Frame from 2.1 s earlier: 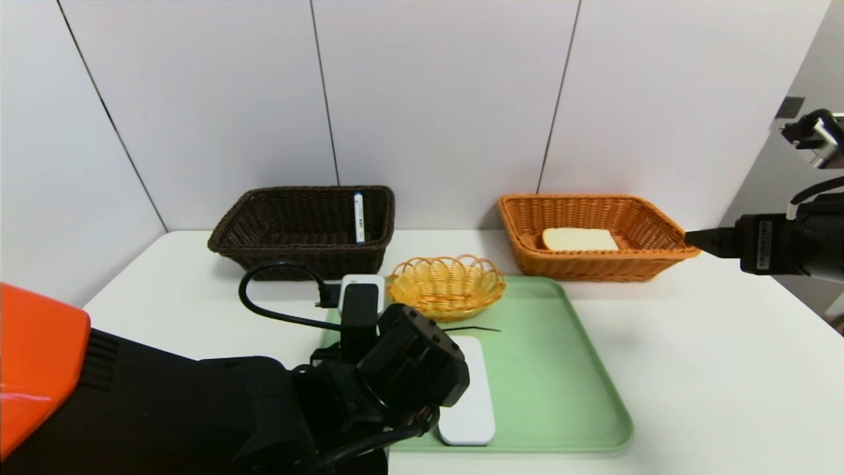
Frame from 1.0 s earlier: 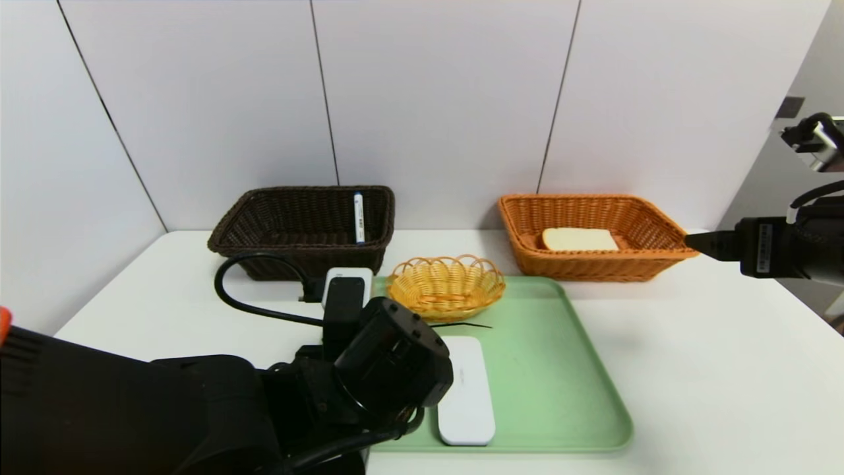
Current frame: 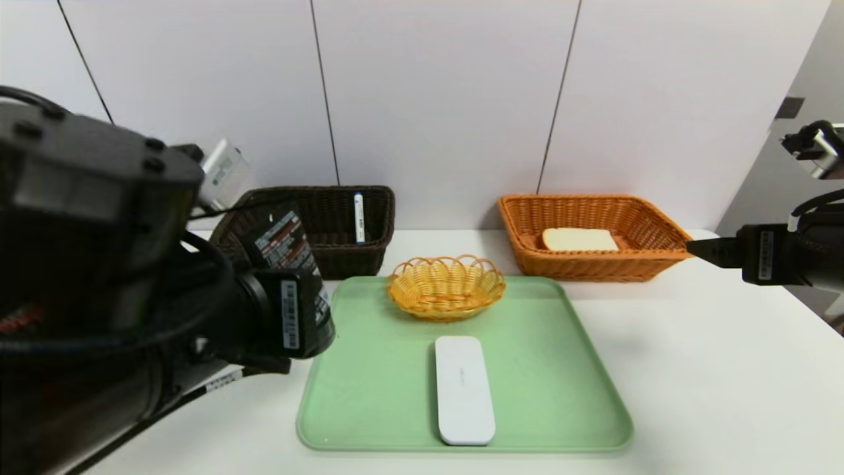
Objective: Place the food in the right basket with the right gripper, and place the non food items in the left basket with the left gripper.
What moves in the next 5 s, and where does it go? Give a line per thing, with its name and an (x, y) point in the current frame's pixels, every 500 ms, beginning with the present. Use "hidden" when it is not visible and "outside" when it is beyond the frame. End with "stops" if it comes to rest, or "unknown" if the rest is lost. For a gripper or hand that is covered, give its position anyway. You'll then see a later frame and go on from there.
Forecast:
black cosmetic tube: (290, 281) (235, 183) (245, 164) (257, 158) (264, 170) (272, 195) (275, 208) (277, 217) (281, 224) (286, 229) (287, 231)
robot's left gripper: (291, 282) (237, 183) (246, 147) (257, 158) (264, 169) (271, 192) (273, 204) (277, 211) (278, 210) (257, 195) (235, 144)

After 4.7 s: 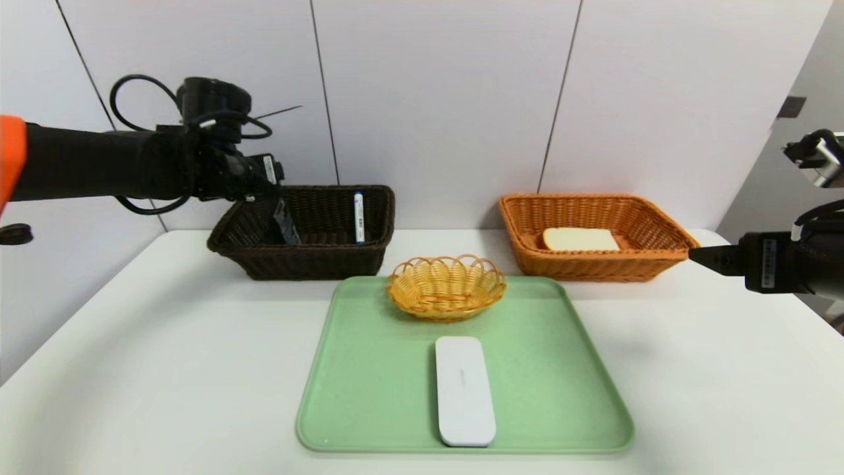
robot's left gripper: (249, 179) (242, 145) (288, 206) (362, 258) (412, 296) (449, 334) (466, 353) (467, 361) (464, 367) (456, 367) (456, 370)
robot's right gripper: (763, 257) (769, 260) (780, 263) (783, 263) (782, 263) (774, 265) (724, 278) (730, 292) (739, 294) (743, 301) (743, 305)

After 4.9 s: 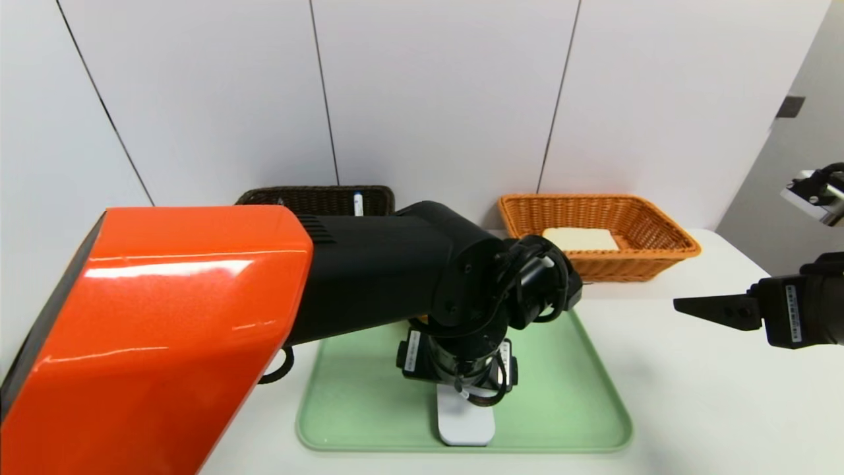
white rectangular case: (463, 389) (463, 389) (459, 389) (454, 380) (434, 368) (382, 304) (338, 210) (330, 177) (316, 201) (315, 214) (317, 224)
robot's left gripper: (456, 369) (456, 372) (456, 374) (453, 366) (437, 360) (394, 302) (336, 188) (328, 160) (312, 194) (315, 212) (316, 215)
robot's right gripper: (743, 305) (745, 305) (745, 304) (746, 305) (749, 308) (750, 311) (760, 319) (772, 312) stops

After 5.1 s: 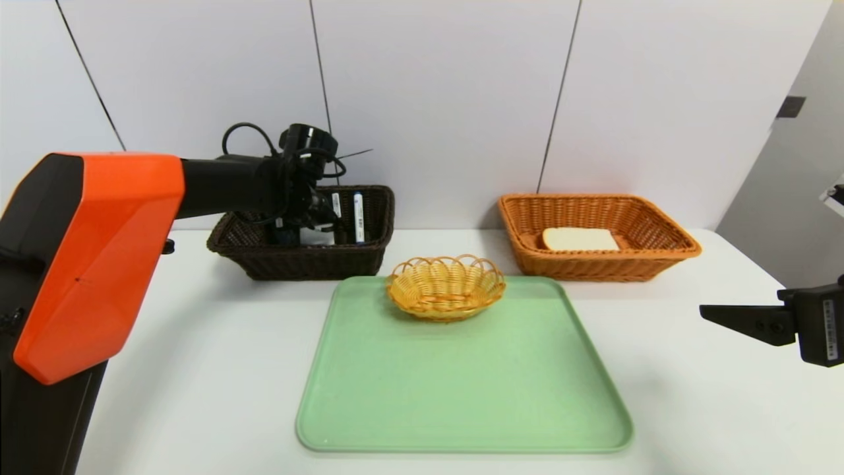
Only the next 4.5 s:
robot's left gripper: (316, 215) (314, 211) (272, 144) (204, 176) (43, 253) outside outside stops
robot's right gripper: (774, 310) (775, 310) (780, 299) (779, 290) (794, 314) outside outside stops

